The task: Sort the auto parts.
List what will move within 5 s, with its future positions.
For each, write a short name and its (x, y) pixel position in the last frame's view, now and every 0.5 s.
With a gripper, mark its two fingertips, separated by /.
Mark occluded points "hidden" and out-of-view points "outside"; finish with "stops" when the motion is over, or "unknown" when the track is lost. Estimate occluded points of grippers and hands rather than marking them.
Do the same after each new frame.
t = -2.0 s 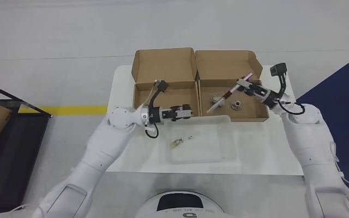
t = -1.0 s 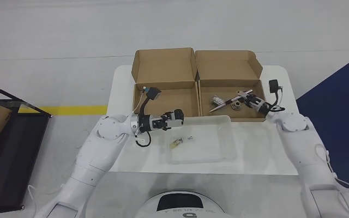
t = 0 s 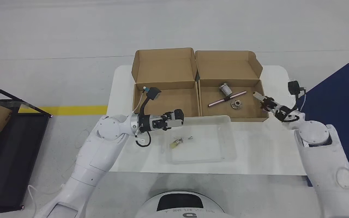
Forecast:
left gripper: (182, 123)/(182, 114) (182, 123)/(182, 114) (183, 136)/(179, 122) (189, 164)/(184, 140) (189, 158)/(180, 136) (189, 151)/(182, 135) (190, 147)/(186, 135) (190, 144)/(188, 136) (191, 141)/(189, 136) (191, 134)/(189, 131) (190, 124)/(187, 120)
right gripper: (254, 94)/(262, 107) (258, 95)/(270, 98) (257, 95)/(271, 93) stops

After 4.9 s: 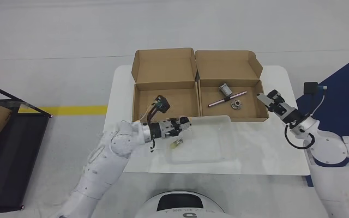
tiny silver screw: hidden hidden hidden hidden hidden hidden hidden hidden (179, 102) (187, 104) (184, 102)
left gripper: (191, 124)/(188, 121) (187, 122)/(184, 118) (180, 113)/(180, 114) (179, 109)/(180, 111) (185, 109)/(186, 112) (192, 110)/(192, 113) (189, 106)/(188, 109) (179, 99)/(178, 101) (177, 96)/(168, 104) (186, 106)/(171, 108) (195, 124)/(179, 123)

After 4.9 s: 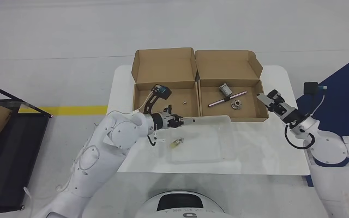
left gripper: (194, 120)/(178, 120) (197, 137)/(182, 136) (194, 148)/(180, 143) (195, 151)/(180, 143) (195, 149)/(181, 141) (197, 148)/(183, 141) (197, 153)/(184, 143) (195, 152)/(183, 142) (192, 150)/(182, 141) (190, 149)/(182, 141) (188, 146)/(182, 140)

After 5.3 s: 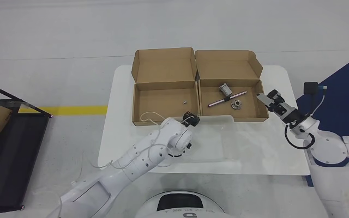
clear plastic tray: (203, 139) (208, 145) (205, 143) stops
left gripper: (187, 144)/(182, 140) (193, 149)/(187, 144) (190, 144)/(184, 141) (189, 147)/(183, 142) (189, 147)/(184, 142) (190, 146)/(184, 141) (191, 145)/(185, 141) (193, 145)/(187, 141) (196, 146)/(188, 141) stops

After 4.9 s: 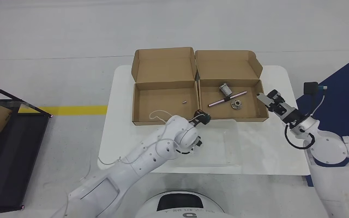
left gripper: (195, 144)/(190, 141) (194, 143)/(191, 141) (199, 139)/(196, 137) (198, 130)/(195, 128) (197, 121)/(194, 118) (194, 111)/(193, 109) (190, 98)/(190, 99) (186, 86)/(187, 88) (187, 82)/(188, 86) (189, 92)/(188, 97) (173, 102)/(172, 106)

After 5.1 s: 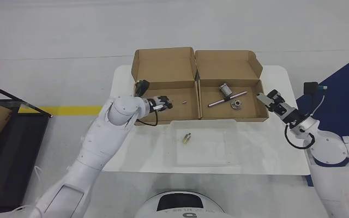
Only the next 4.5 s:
brass-colored fitting: (187, 138) (187, 138) (187, 138) (187, 138) hidden hidden hidden hidden hidden (195, 108)
left gripper: (173, 101)/(171, 106) (182, 94)/(171, 109) (195, 102)/(179, 114) (206, 123)/(189, 126) (207, 139)/(191, 138) (202, 143)/(186, 139) (196, 142)/(183, 137) (191, 141)/(184, 137) (196, 135)/(192, 132) (198, 114)/(195, 116)

